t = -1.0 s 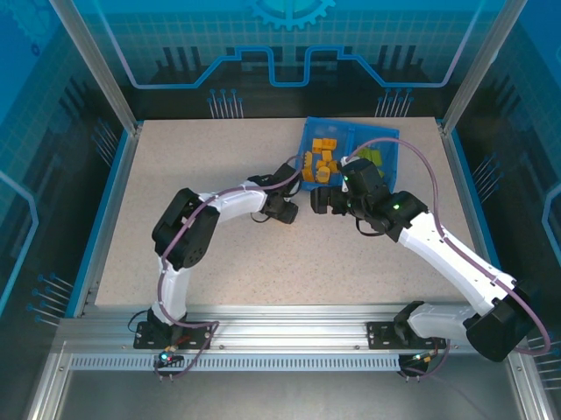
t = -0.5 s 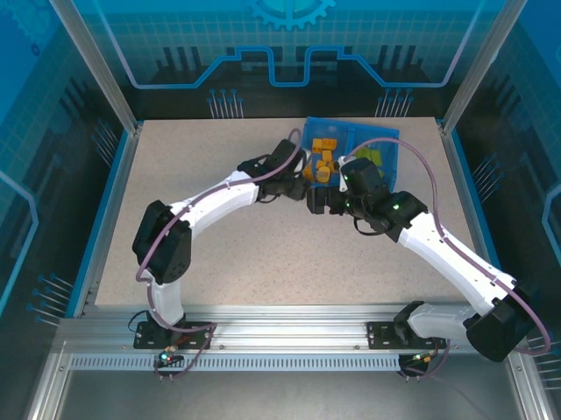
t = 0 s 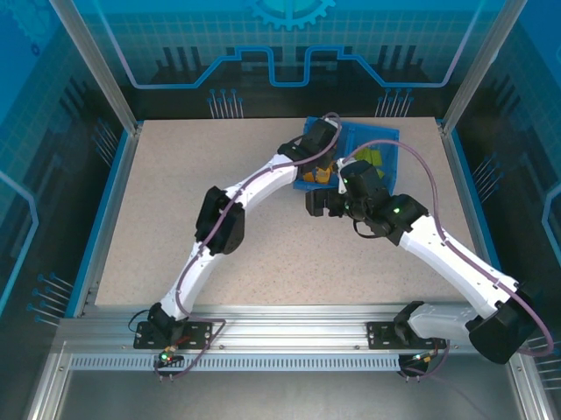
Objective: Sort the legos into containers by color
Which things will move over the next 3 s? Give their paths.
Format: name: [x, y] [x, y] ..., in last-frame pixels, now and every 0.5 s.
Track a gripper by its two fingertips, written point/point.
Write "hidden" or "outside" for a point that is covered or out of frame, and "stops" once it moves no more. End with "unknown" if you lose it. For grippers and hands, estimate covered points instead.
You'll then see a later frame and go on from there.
robot's left gripper: [314, 145]/[326, 152] [312, 143]/[328, 152] [279, 142]/[300, 149] [209, 186]/[240, 191] [179, 202]/[212, 202] [181, 201]/[211, 201] [183, 197]/[211, 196]
robot's right gripper: [312, 197]/[344, 193] [316, 197]/[349, 192] [340, 196]/[375, 194] [395, 210]/[427, 220] [372, 197]/[402, 198] stops

